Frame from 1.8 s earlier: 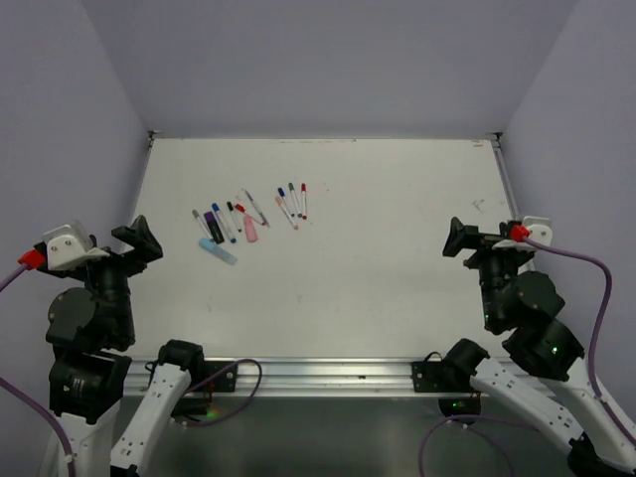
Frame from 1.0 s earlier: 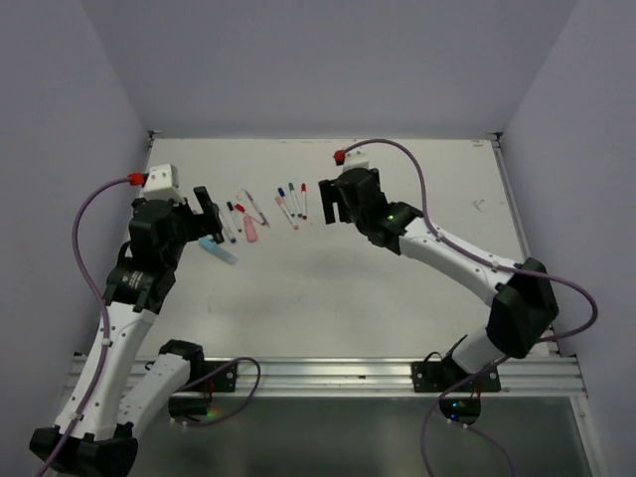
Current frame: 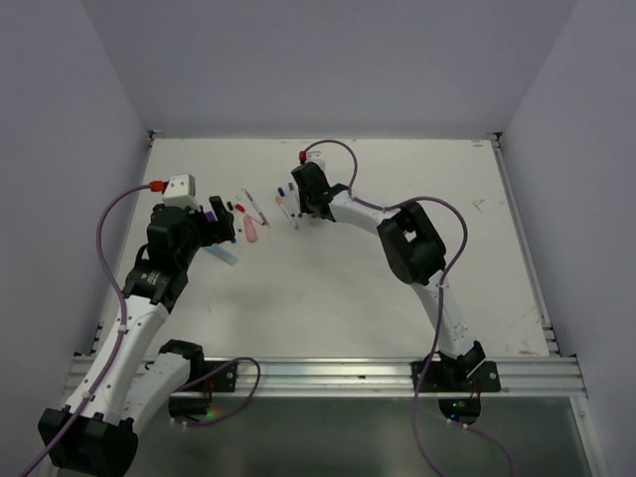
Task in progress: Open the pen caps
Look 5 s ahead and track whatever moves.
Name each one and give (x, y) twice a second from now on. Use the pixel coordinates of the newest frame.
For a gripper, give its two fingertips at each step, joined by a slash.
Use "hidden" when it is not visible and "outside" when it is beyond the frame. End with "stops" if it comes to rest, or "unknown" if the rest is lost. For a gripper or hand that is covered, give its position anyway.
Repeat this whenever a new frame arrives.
white pen with red end: hidden (334, 227) (329, 227) (325, 232) (325, 232) (325, 232) (324, 232) (324, 232) (335, 257) (349, 272) (347, 276)
robot's left gripper: (196, 219)/(231, 215) (238, 220)/(267, 217) (295, 213)/(320, 212) (309, 207)/(327, 204) (321, 209)/(327, 208) (319, 207)/(328, 205) (323, 204)/(327, 204) (323, 204)/(326, 203) (327, 190)/(330, 190) (303, 118)/(307, 117) (326, 218)/(330, 218)
robot's right gripper: (308, 205)/(316, 203) (340, 235)/(341, 234) (331, 231)/(332, 230) (326, 236)/(327, 235) (326, 233)/(327, 233) (326, 234)/(327, 234) (320, 236)/(331, 231) (317, 227)/(319, 227) (330, 237)/(332, 235) (345, 274)/(347, 272) (344, 276)/(347, 276)

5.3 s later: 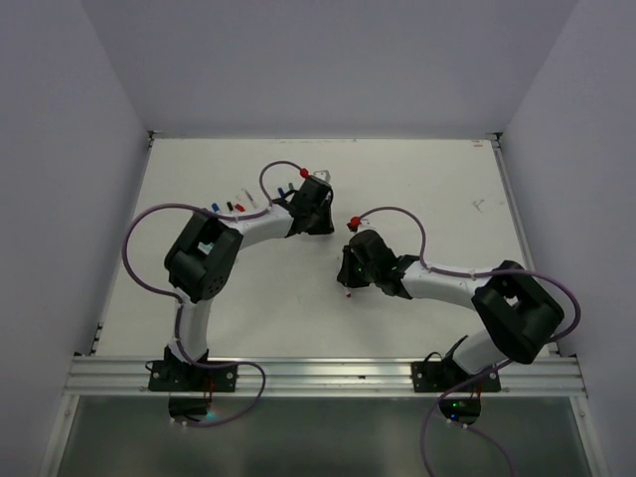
white pen with green end: hidden hidden hidden (296, 202) hidden hidden hidden hidden (306, 209) (311, 213) (321, 221)
green pen cap: (291, 186) (291, 186) (291, 186) (291, 186) hidden hidden hidden hidden (299, 197) hidden hidden
robot's left gripper: (329, 229)/(332, 229) (330, 229)/(336, 229) (315, 230)/(332, 228) (253, 194)/(286, 185) (215, 221)/(250, 213) (220, 237)/(253, 230) (227, 237)/(260, 231) (228, 236)/(261, 230) (230, 234)/(262, 229) (255, 223)/(282, 214) (307, 207)/(325, 203)
robot's right gripper: (340, 277)/(343, 277) (339, 279)/(342, 279) (337, 271)/(342, 271) (309, 234)/(329, 230) (293, 212)/(303, 209) (294, 206)/(302, 203) (296, 212)/(308, 208) (305, 211)/(315, 207) (302, 204)/(303, 204) (319, 220)/(320, 219) (335, 238)/(336, 238)

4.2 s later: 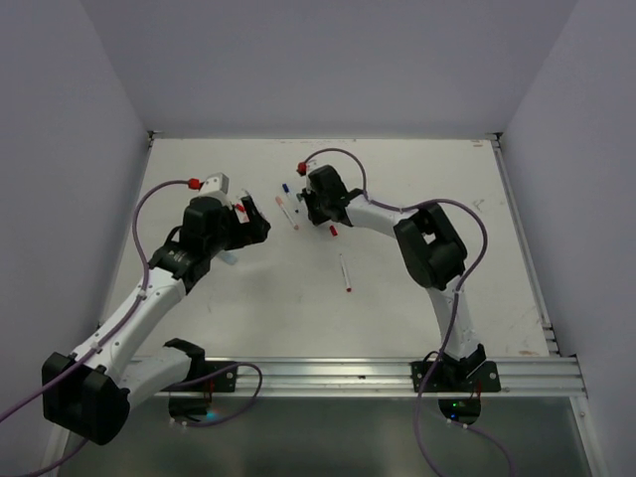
white pen with green end: (306, 209) (316, 217) (326, 225) (334, 231) (336, 231) (340, 231) (349, 227) (351, 226) hidden hidden (363, 271)
robot's left gripper: (237, 231)/(268, 225) (279, 211)/(301, 204) (316, 211)/(332, 207) (332, 209)/(333, 209) (336, 213)/(337, 213) (338, 209)/(338, 209) (344, 200)/(345, 200) (343, 196)/(344, 196) (255, 97)/(255, 97) (324, 150)/(324, 150) (351, 228)/(352, 228)
robot's right gripper: (311, 216)/(312, 216) (326, 226)/(328, 226) (337, 239)/(338, 238) (337, 239)/(338, 239) (330, 238)/(340, 235) (336, 234)/(338, 233) (346, 231)/(348, 230) (347, 228)/(350, 227) (348, 277)/(350, 276) (365, 272)/(368, 272) (362, 272)/(365, 272)

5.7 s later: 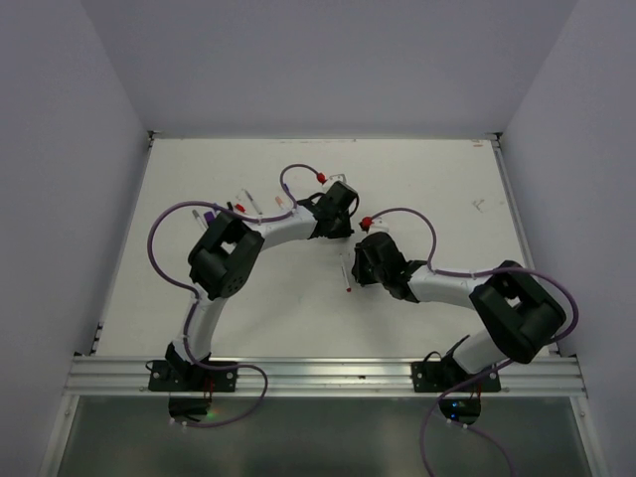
white pen with orange end: (288, 215) (288, 215) (288, 215) (288, 215) hidden (286, 220) (294, 244) (297, 254) (298, 254) (297, 252) (297, 243)
orange pen cap: (278, 201) (278, 201) hidden (278, 201) (278, 201) (276, 205) (283, 229) (286, 238) (288, 239) (290, 236) (290, 229)
robot's left gripper: (345, 233)/(348, 233) (340, 235)/(346, 234) (314, 198)/(345, 192) (222, 222)/(253, 208) (221, 233)/(252, 221) (225, 234)/(255, 222) (244, 238)/(268, 226) (271, 240)/(289, 231) (286, 235)/(290, 233) (292, 230)/(293, 230) (292, 222)/(293, 222)
robot's right gripper: (353, 270)/(357, 269) (348, 263)/(359, 262) (333, 238)/(354, 233) (298, 219)/(314, 210) (282, 227)/(294, 219) (290, 228)/(291, 227) (303, 261)/(304, 261) (304, 263)/(305, 262) (304, 263)/(305, 262) (295, 261)/(306, 254) (293, 251)/(295, 249)

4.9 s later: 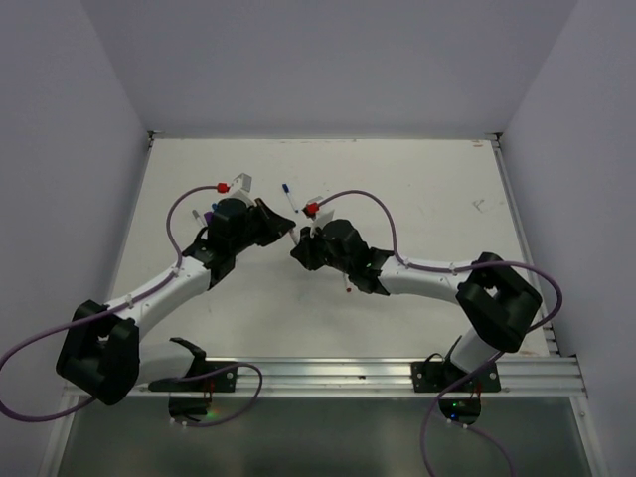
white pen with orange end: (296, 243) (305, 242) (321, 266) hidden hidden hidden (326, 282) stops
orange pen cap: (290, 229) hidden (275, 142) (302, 210) (309, 234) (314, 238) (324, 238) (329, 237) hidden (329, 237) (329, 237)
robot's left gripper: (293, 223)/(293, 223) (298, 211)/(298, 210) (262, 127)/(263, 126) (305, 215)/(305, 215) (311, 230)/(312, 230) (316, 236)/(317, 236) (325, 234)/(329, 233) (311, 232)/(334, 226) (248, 202)/(278, 189) (230, 222)/(261, 210) (227, 233)/(259, 222)
robot's right gripper: (293, 251)/(295, 250) (300, 247)/(303, 245) (318, 281)/(322, 279) (329, 277)/(333, 276) (330, 279)/(334, 277) (328, 276)/(341, 273) (332, 256)/(356, 252) (333, 255)/(358, 249) (307, 223)/(331, 216) (288, 213)/(305, 206) (293, 208)/(294, 208)

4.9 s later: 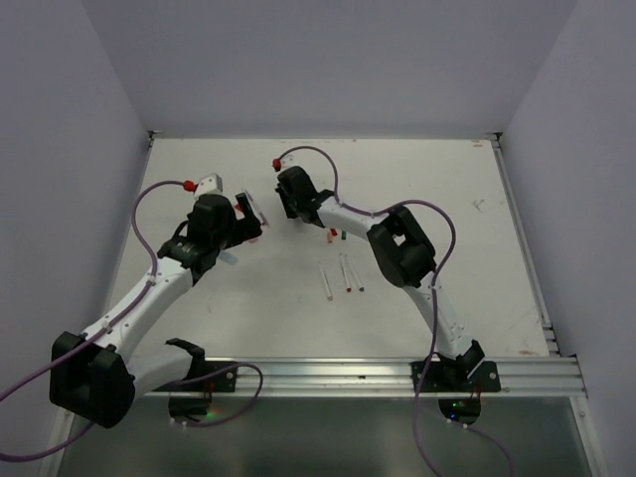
robot's left gripper: (226, 233)/(258, 222) (245, 233)/(274, 222) (274, 229)/(297, 218) (288, 231)/(303, 225) (293, 226)/(299, 223) (297, 220)/(298, 219) (299, 219)/(301, 218) (301, 216)/(302, 215) (302, 197)/(303, 197) (230, 108)/(231, 107) (280, 196)/(281, 196)
robot's right gripper: (290, 207)/(294, 206) (315, 238)/(316, 238) (308, 243)/(309, 243) (304, 247)/(305, 246) (305, 248)/(306, 248) (300, 251)/(309, 247) (297, 238)/(299, 237) (301, 240)/(303, 240) (303, 228)/(305, 227) (311, 285)/(312, 284) (310, 276)/(312, 275)

